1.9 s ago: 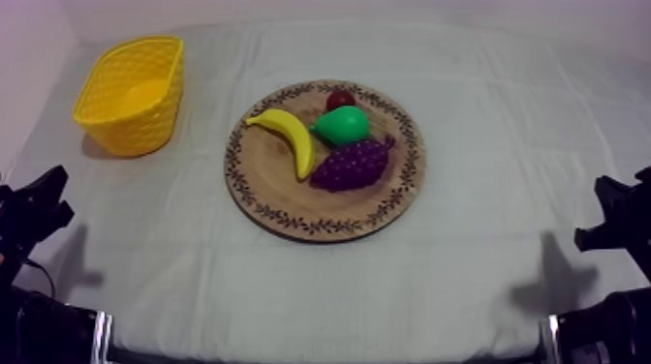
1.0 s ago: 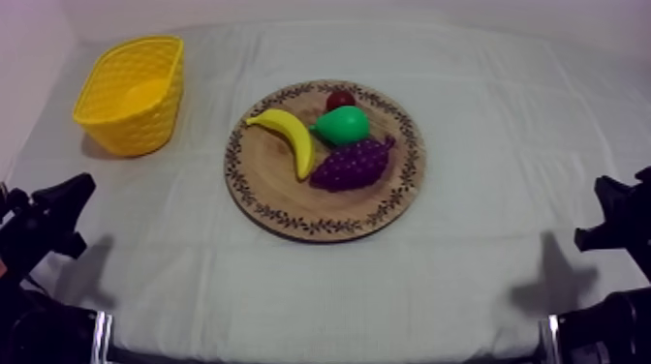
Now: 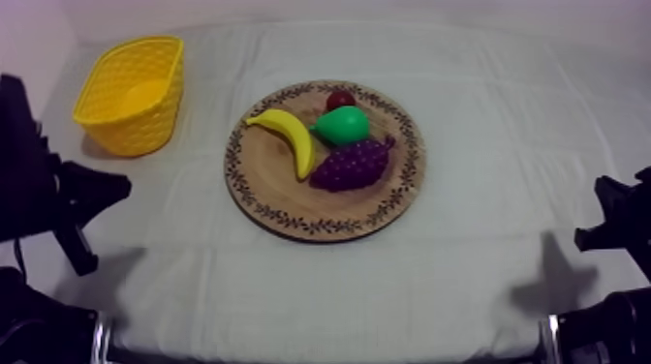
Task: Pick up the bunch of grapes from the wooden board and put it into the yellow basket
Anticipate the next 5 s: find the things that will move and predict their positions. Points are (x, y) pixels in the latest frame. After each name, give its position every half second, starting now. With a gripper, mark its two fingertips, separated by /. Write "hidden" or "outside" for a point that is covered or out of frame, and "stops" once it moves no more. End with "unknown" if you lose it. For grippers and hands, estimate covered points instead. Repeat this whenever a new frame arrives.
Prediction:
green pear: (342, 126) (342, 126) (342, 126) (342, 126) (342, 126) (342, 126) (342, 126) (342, 126) (340, 125) (338, 120) (334, 114)
small dark red fruit: (341, 103) (341, 103) hidden hidden (341, 103) hidden hidden hidden hidden (322, 99) (307, 102)
robot's left gripper: (124, 193)/(124, 193) (170, 140)/(170, 140) (276, 117)/(276, 117) (365, 108)/(365, 108) (347, 97)/(355, 120) (336, 89)/(353, 133) (322, 92)/(348, 166) (328, 109)/(349, 179) (338, 116)/(359, 179) (338, 125)/(359, 183) (338, 132)/(358, 189)

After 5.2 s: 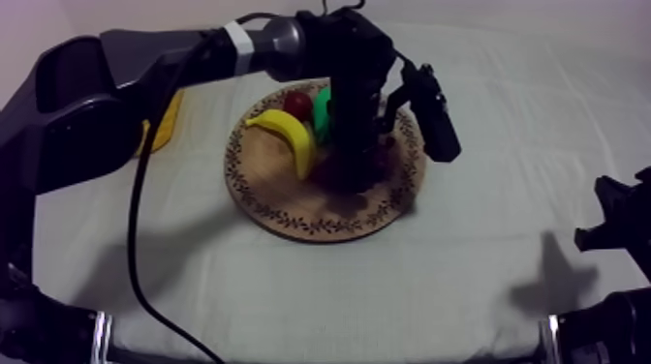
purple grape bunch: (352, 166) (352, 166) (353, 166) (347, 156) (342, 130) (331, 108) (296, 71) (229, 27) (179, 20) (133, 22) (98, 25)
robot's left gripper: (338, 135)/(358, 190) (341, 145)/(357, 185) (341, 149)/(358, 188) (337, 135)/(355, 175) (327, 112)/(348, 155) (317, 92)/(341, 137) (279, 56)/(307, 95) (213, 21)/(243, 51) (149, 13)/(180, 34) (97, 21)/(129, 34) (82, 31)/(114, 41)

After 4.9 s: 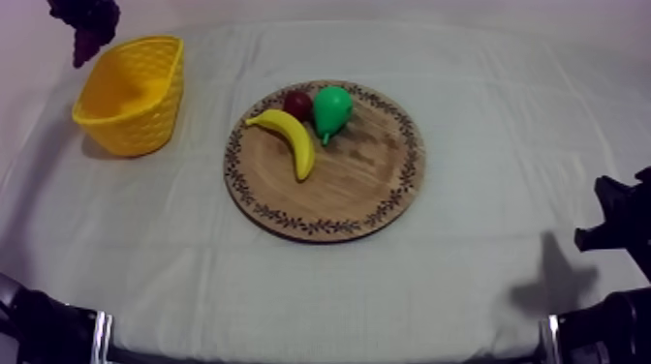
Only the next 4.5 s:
purple grape bunch: (96, 23) (108, 39) (119, 61) (131, 74) (157, 90) stops
robot's left gripper: (80, 30)/(112, 40) (93, 41)/(125, 50) (107, 64)/(138, 73) (106, 76)/(143, 83) (99, 79)/(147, 86) (98, 73)/(143, 77) (86, 68)/(121, 69) (69, 72)/(90, 72) (46, 96)/(53, 96) (43, 125)/(44, 125)

